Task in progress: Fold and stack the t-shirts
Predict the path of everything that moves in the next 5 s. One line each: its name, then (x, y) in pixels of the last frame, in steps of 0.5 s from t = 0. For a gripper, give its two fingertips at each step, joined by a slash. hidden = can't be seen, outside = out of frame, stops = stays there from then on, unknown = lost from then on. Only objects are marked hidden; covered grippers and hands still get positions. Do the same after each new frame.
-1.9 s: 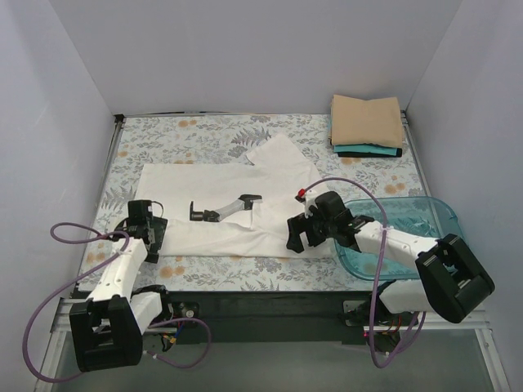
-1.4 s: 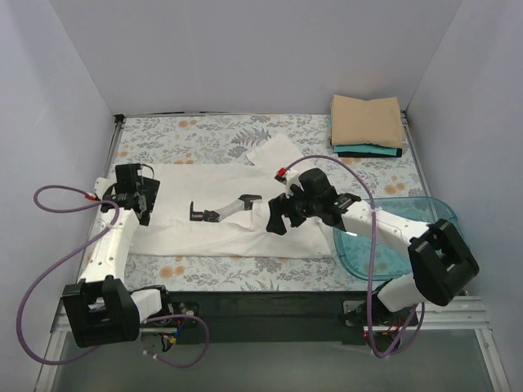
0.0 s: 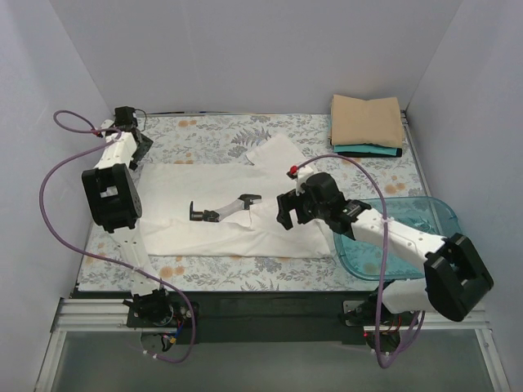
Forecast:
robot's left gripper: (136, 167)/(145, 152) (141, 172)/(149, 162) (146, 175)/(150, 170) (147, 174)/(148, 173) (149, 176)/(150, 175) (149, 176)/(150, 175) (150, 176)/(151, 175) (150, 176)/(151, 175) (150, 180)/(151, 179) (148, 184)/(149, 182) (143, 175)/(144, 173)
robot's right gripper: (278, 218)/(299, 206) (291, 220)/(315, 210) (292, 220)/(316, 210) (294, 208)/(319, 200) (285, 142)/(309, 138) (271, 136)/(292, 131) (268, 137)/(285, 133) (276, 141)/(280, 140) (277, 143)/(277, 143) (279, 152)/(279, 152) (290, 172)/(290, 172)

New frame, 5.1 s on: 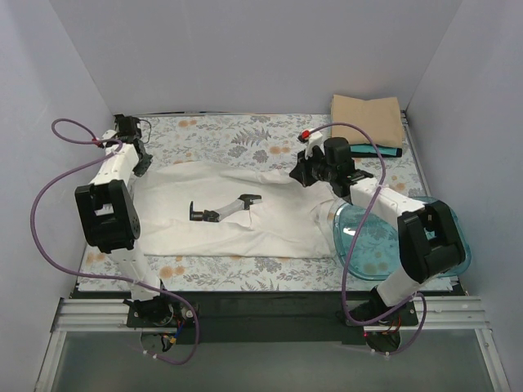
white t-shirt: (235, 212) (234, 219) (233, 223) stops
robot's left gripper: (142, 173)/(143, 172) (141, 184)/(142, 183) (135, 194)/(136, 193) (139, 207)/(140, 206) (129, 221)/(135, 200) (146, 203)/(154, 180) (159, 211)/(169, 191) (154, 213)/(165, 191) (153, 213)/(163, 191) (153, 215)/(163, 193) (161, 210)/(172, 189)
robot's right gripper: (291, 173)/(291, 173) (297, 185)/(297, 185) (302, 194)/(302, 194) (304, 208)/(304, 208) (302, 231)/(307, 227) (287, 211)/(303, 201) (265, 210)/(280, 201) (270, 209)/(271, 209) (262, 227)/(262, 227) (248, 238)/(269, 225) (280, 218)/(303, 213)

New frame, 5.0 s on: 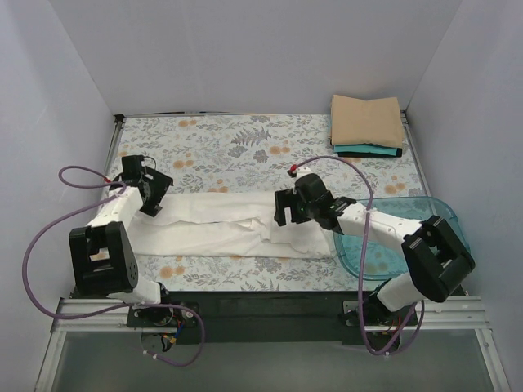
white t-shirt: (233, 224) (241, 218) (249, 216) (255, 220) (260, 224) (264, 226) (265, 217) (266, 208) stops
robot's left gripper: (160, 207)/(171, 186) (167, 222)/(176, 202) (222, 255)/(237, 240) (261, 279)/(284, 275) (241, 270)/(272, 267) (211, 270)/(241, 263) (221, 273)/(249, 266) (235, 279)/(262, 272) (249, 285)/(264, 283) (255, 285)/(256, 285) (234, 291)/(236, 291)
robot's right gripper: (275, 218)/(298, 212) (274, 192)/(295, 190) (247, 158)/(264, 154) (238, 153)/(254, 152) (249, 157)/(268, 153) (257, 235)/(279, 225) (249, 205)/(272, 199) (254, 201)/(277, 195) (289, 205)/(315, 201) (290, 209)/(316, 205) (277, 244)/(297, 232)

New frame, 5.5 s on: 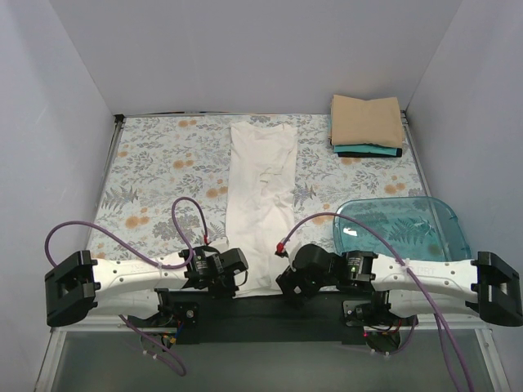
white t-shirt: (261, 210) (261, 211) (261, 211) (263, 211) (263, 203) (263, 190) (263, 184) (263, 181) stops
robot's left gripper: (232, 294)/(234, 294) (233, 297)/(234, 296) (233, 297)/(235, 297) (234, 298)/(236, 297) (242, 258)/(244, 257) (240, 218)/(242, 217) (236, 193)/(237, 193) (236, 187)/(237, 186) (228, 191)/(248, 180) (221, 219)/(243, 205) (218, 240)/(239, 225)
robot's right gripper: (285, 301)/(299, 281) (296, 296)/(307, 284) (300, 293)/(300, 293) (298, 294)/(298, 294) (298, 253)/(298, 253) (293, 216)/(293, 216) (295, 195)/(295, 195) (294, 187)/(294, 187) (281, 188)/(302, 181) (275, 203)/(291, 194) (243, 192)/(255, 185)

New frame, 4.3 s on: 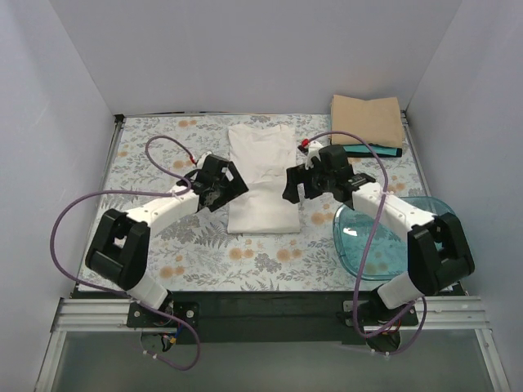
white t-shirt: (263, 180) (263, 180) (263, 180) (263, 180) (263, 180) (261, 182) (261, 182) (261, 182) (261, 182) (260, 185) (263, 207)
robot's left gripper: (225, 203)/(246, 190) (218, 239)/(239, 224) (218, 240)/(240, 225) (221, 238)/(236, 227) (228, 236)/(230, 235) (227, 239)/(228, 238) (227, 240)/(228, 239) (227, 240)/(229, 239) (228, 240)/(229, 240) (226, 245)/(227, 245) (227, 271)/(228, 270)
robot's right gripper: (283, 195)/(303, 187) (253, 202)/(265, 193) (241, 188)/(253, 182) (252, 180)/(269, 173) (283, 195)/(305, 188) (288, 221)/(305, 217) (293, 233)/(302, 233) (289, 231)/(301, 231) (293, 232)/(299, 233) (292, 240)/(292, 240) (298, 270)/(298, 270)

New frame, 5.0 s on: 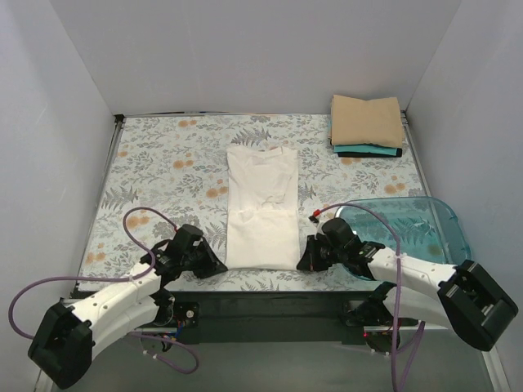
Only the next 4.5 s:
white t-shirt: (263, 208) (265, 211) (265, 200) (265, 192) (264, 186) (262, 182) (263, 180) stops
robot's left gripper: (226, 269)/(227, 268) (229, 262)/(230, 262) (232, 232)/(233, 231) (232, 197)/(233, 196) (230, 164)/(232, 163) (229, 152)/(230, 151) (228, 151)/(230, 150) (232, 153)/(236, 150) (219, 159)/(240, 144) (203, 201)/(223, 183)
robot's right gripper: (298, 267)/(298, 267) (300, 263)/(300, 263) (299, 228)/(299, 228) (300, 198)/(300, 198) (298, 172)/(298, 172) (294, 159)/(294, 159) (294, 156)/(294, 156) (293, 148)/(303, 150) (297, 151)/(315, 150) (291, 169)/(313, 167)

